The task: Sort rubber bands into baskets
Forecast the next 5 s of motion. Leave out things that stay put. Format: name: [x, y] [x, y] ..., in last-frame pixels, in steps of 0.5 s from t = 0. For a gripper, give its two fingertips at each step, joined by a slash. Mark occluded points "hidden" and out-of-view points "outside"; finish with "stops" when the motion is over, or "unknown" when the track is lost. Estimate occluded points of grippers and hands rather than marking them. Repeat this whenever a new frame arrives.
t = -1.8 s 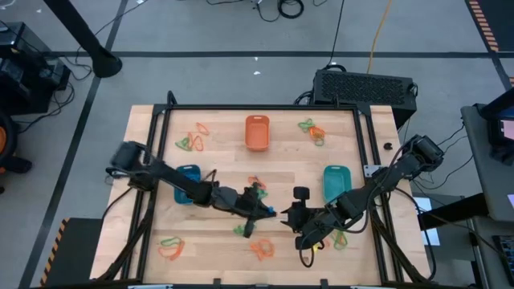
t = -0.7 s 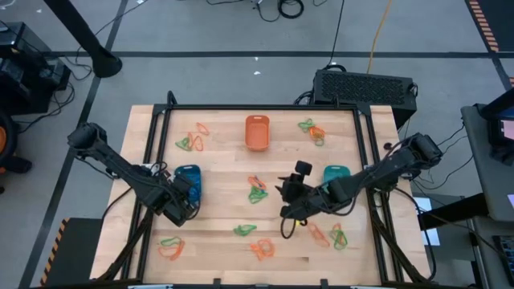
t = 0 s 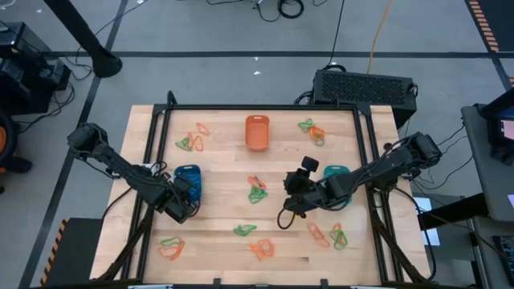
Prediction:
robot's left gripper: [186, 191]/[187, 192] [187, 184]/[192, 191] [193, 177]/[199, 186] [244, 179]/[246, 189] [254, 162]/[256, 171] [255, 165]/[256, 173] [254, 170]/[255, 178] [256, 172]/[257, 179] [257, 173]/[257, 180] [259, 176]/[259, 177] [256, 174]/[256, 175]

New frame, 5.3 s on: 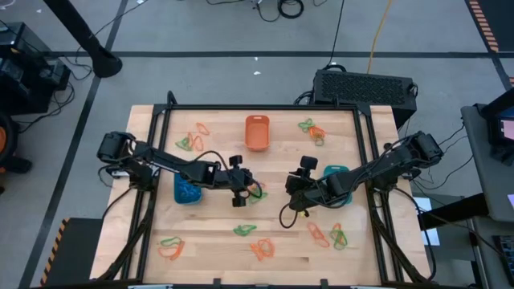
blue rubber band: [254, 189] [254, 189] [254, 189] [254, 189] [252, 189] [222, 185] [198, 182] [195, 183] [194, 184] hidden [190, 185]
robot's left gripper: [254, 180]/[254, 182] [249, 177]/[249, 188] [249, 186]/[250, 196] [249, 186]/[249, 195] [250, 188]/[250, 188] [229, 182]/[229, 182] [189, 177]/[189, 177] [185, 178]/[186, 179] [184, 178]/[187, 183] [219, 198]/[219, 205] [249, 242]/[247, 249]
robot's right gripper: [288, 179]/[290, 173] [287, 180]/[289, 173] [287, 180]/[289, 173] [286, 180]/[288, 173] [286, 180]/[288, 173] [286, 180]/[288, 173] [285, 181]/[287, 175] [284, 182]/[286, 175] [283, 182]/[285, 175] [275, 210]/[275, 203] [277, 226]/[277, 219]

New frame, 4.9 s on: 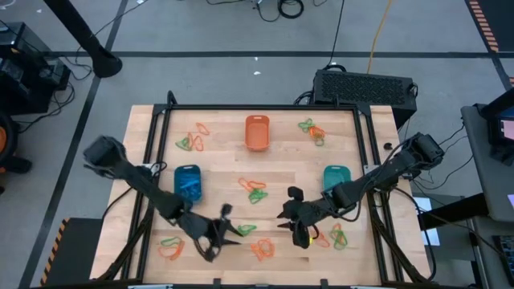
orange rubber band: [256, 251] [256, 251] [256, 251] [256, 251] [255, 245] [252, 177] [254, 158] [256, 150] [259, 142] stops
robot's left gripper: [244, 238]/[242, 245] [259, 243]/[257, 250] [254, 243]/[252, 249] [255, 242]/[253, 248] [251, 237]/[251, 237] [248, 170]/[248, 170] [249, 134]/[249, 134] [249, 129]/[250, 131] [248, 126]/[252, 134] [247, 134]/[250, 143] [252, 189]/[251, 200]
robot's right gripper: [278, 226]/[278, 218] [278, 227]/[277, 220] [278, 227]/[278, 220] [278, 227]/[278, 220] [278, 227]/[278, 219] [279, 227]/[279, 219] [284, 209]/[284, 202] stops

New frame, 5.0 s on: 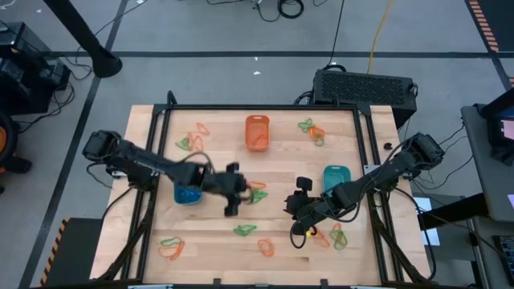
robot's left gripper: [252, 189]/[251, 200] [260, 234]/[257, 245] [263, 239]/[260, 249] [190, 237]/[192, 248] [173, 250]/[177, 260] [171, 254]/[175, 263] [175, 250]/[175, 251] [190, 251]/[190, 251] [176, 256]/[177, 256] [179, 252]/[180, 260] [181, 243]/[182, 251]
robot's right gripper: [284, 209]/[285, 202] [281, 209]/[282, 202] [281, 208]/[282, 201] [282, 208]/[283, 201] [282, 208]/[283, 201] [284, 212]/[285, 205] [284, 215]/[286, 208] [284, 215]/[285, 208] [276, 223]/[277, 216] stops

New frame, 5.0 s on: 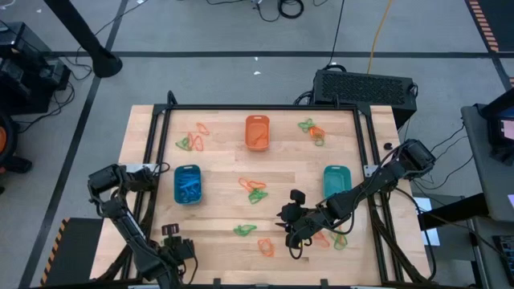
robot's left gripper: [181, 243]/[182, 251] [182, 249]/[182, 253] [182, 229]/[182, 230] [211, 181]/[211, 181] [246, 135]/[246, 135] [259, 127]/[259, 127] [258, 132]/[258, 132] [256, 129]/[259, 134] [248, 123]/[251, 129] [227, 133]/[230, 139] [217, 153]/[220, 158]
robot's right gripper: [276, 223]/[277, 216] [276, 223]/[277, 216] [276, 223]/[277, 216] [276, 223]/[277, 215] [281, 196]/[283, 189] [280, 175]/[282, 169] [276, 177]/[278, 171] [276, 178]/[278, 172] [279, 178]/[280, 172] [280, 178]/[280, 172] [290, 178]/[291, 172]

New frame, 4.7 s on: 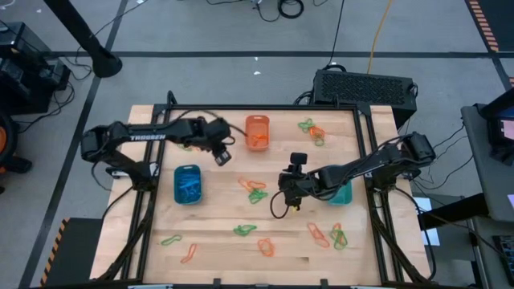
orange rubber band: hidden [202, 128] [202, 128] hidden hidden hidden hidden hidden hidden hidden [258, 140]
robot's left gripper: [220, 143]/[224, 148] [224, 169]/[226, 175] [240, 178]/[241, 185] [220, 139]/[224, 144] [199, 126]/[204, 129] [198, 130]/[203, 133] [200, 135]/[200, 135] [213, 126]/[214, 127] [247, 133]/[247, 133] [254, 133]/[254, 133] [251, 132]/[254, 136]
robot's right gripper: [283, 177]/[284, 170] [290, 177]/[291, 170] [280, 172]/[282, 166] [283, 166]/[285, 159] [284, 165]/[286, 159] [284, 166]/[286, 159] [284, 165]/[286, 159] [282, 164]/[284, 158] [277, 164]/[279, 157] [279, 158]/[281, 151] [299, 144]/[302, 139]

